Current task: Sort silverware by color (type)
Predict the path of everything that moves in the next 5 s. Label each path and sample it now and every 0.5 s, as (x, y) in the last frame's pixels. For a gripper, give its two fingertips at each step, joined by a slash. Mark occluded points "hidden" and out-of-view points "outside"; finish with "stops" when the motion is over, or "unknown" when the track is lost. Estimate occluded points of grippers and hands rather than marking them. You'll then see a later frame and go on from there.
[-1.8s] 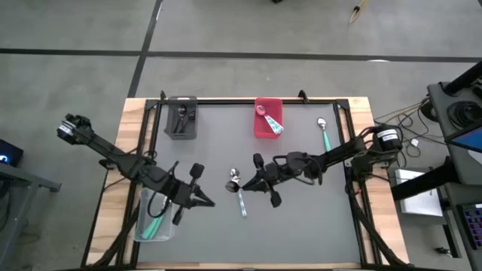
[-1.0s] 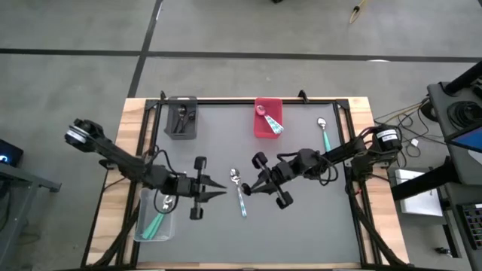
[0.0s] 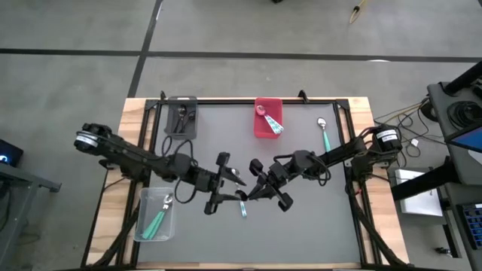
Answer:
black-handled spoon: (246, 196) (243, 193) (240, 191) (233, 176) (225, 157) hidden hidden (182, 118) (181, 120) stops
robot's left gripper: (245, 186)/(242, 198) (248, 197)/(245, 203) (247, 199)/(247, 199) (244, 179)/(244, 179) (221, 133)/(221, 133) (195, 99)/(195, 99) (188, 95)/(188, 95) (188, 104)/(188, 104) (185, 111)/(185, 111) (183, 111)/(183, 111) (181, 113)/(181, 113)
robot's right gripper: (249, 198)/(249, 198) (246, 198)/(246, 198) (246, 197)/(245, 196) (241, 183)/(238, 178) (240, 162)/(239, 157) (251, 146)/(252, 142) stops

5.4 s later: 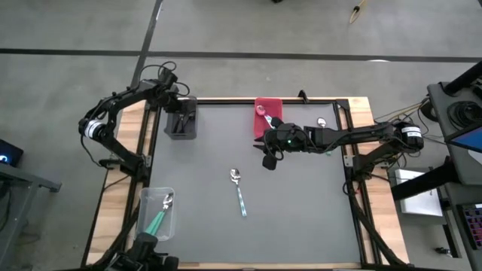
robot's left gripper: (181, 113)/(181, 113) (181, 111)/(182, 111) (181, 110)/(181, 110) (186, 111)/(186, 111) (197, 112)/(197, 112) (213, 130)/(213, 131) (217, 136)/(217, 137) (218, 145)/(218, 146) (217, 156)/(217, 157) stops
robot's right gripper: (253, 145)/(254, 141) (253, 145)/(254, 142) (254, 146)/(255, 142) (254, 146)/(255, 142) (254, 146)/(255, 142) (252, 148)/(254, 145) (247, 170)/(248, 167) (242, 180)/(244, 177) (239, 192)/(242, 189) (237, 191)/(240, 189) (243, 186)/(245, 183)

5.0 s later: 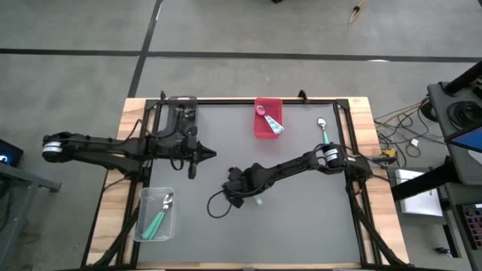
spoon with patterned handle: (245, 187) (247, 186) (254, 183) (261, 177) (271, 165) (278, 158) (281, 145) (282, 125) (278, 117) (272, 116) (271, 115)
robot's left gripper: (216, 154)/(216, 155) (215, 153)/(215, 153) (215, 154)/(215, 154) (215, 153)/(215, 154) (216, 144)/(216, 145) (219, 146)/(219, 147) (219, 146)/(219, 146) (215, 126)/(215, 127) (208, 106)/(209, 107) stops
robot's right gripper: (243, 186)/(245, 183) (245, 185)/(245, 185) (248, 185)/(249, 185) (257, 178)/(257, 178) (264, 160)/(264, 160) (274, 159)/(274, 158) (277, 152)/(277, 152) (279, 124)/(279, 124) (278, 120)/(278, 120) (270, 116)/(271, 115) (269, 116)/(269, 116)

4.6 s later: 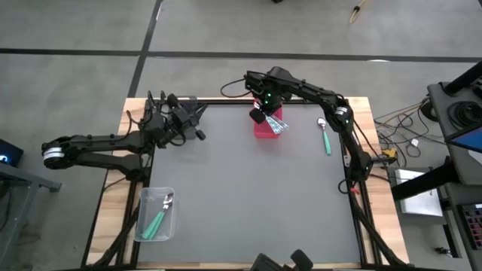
robot's right gripper: (269, 115)/(270, 115) (269, 115)/(269, 115) (270, 113)/(270, 112) (270, 116)/(270, 116) (270, 115)/(270, 115) (270, 116)/(271, 116) (270, 116)/(270, 116) (268, 117)/(269, 116) (267, 114)/(269, 113) (259, 102)/(261, 100) (233, 86)/(234, 84)

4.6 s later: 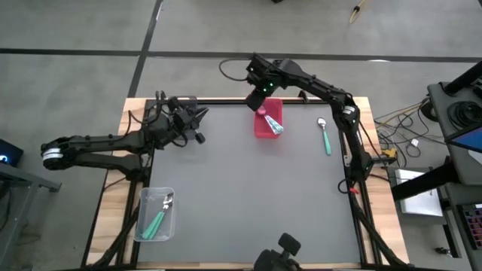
robot's left gripper: (208, 108)/(208, 108) (207, 109)/(208, 109) (214, 133)/(215, 133) (212, 137)/(212, 137) (212, 137)/(212, 137) (210, 128)/(210, 128) stops
robot's right gripper: (256, 98)/(258, 96) (230, 85)/(231, 84) (221, 113)/(221, 113) (241, 125)/(241, 125) (253, 120)/(253, 120) (287, 105)/(287, 105) (312, 125)/(312, 125) (319, 124)/(320, 124) (316, 121)/(321, 120) (318, 122)/(323, 122) (319, 129)/(325, 128)

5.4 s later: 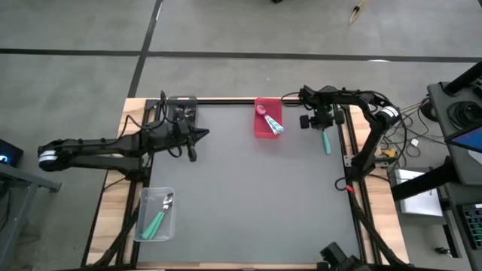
spoon with teal handle: (325, 135) (310, 127) (296, 119) (278, 116) (253, 131) (243, 143) (242, 159) (244, 151) (246, 142) (250, 129) (249, 128)
robot's left gripper: (209, 131)/(209, 131) (209, 131)/(209, 131) (209, 128)/(210, 128) (210, 128)/(210, 128) (212, 133)/(212, 133) (212, 134)/(212, 134) (208, 137)/(208, 137) (216, 145)/(216, 145) (210, 143)/(210, 143) (217, 133)/(218, 133) (223, 134)/(229, 138)
robot's right gripper: (318, 129)/(323, 129) (319, 126)/(320, 126) (310, 103)/(310, 103) (274, 116)/(274, 116) (250, 128)/(250, 128) (241, 140)/(241, 140) (240, 163)/(240, 163) (240, 159)/(240, 159) (246, 143)/(246, 143) (251, 127)/(251, 127) (253, 125)/(253, 125)

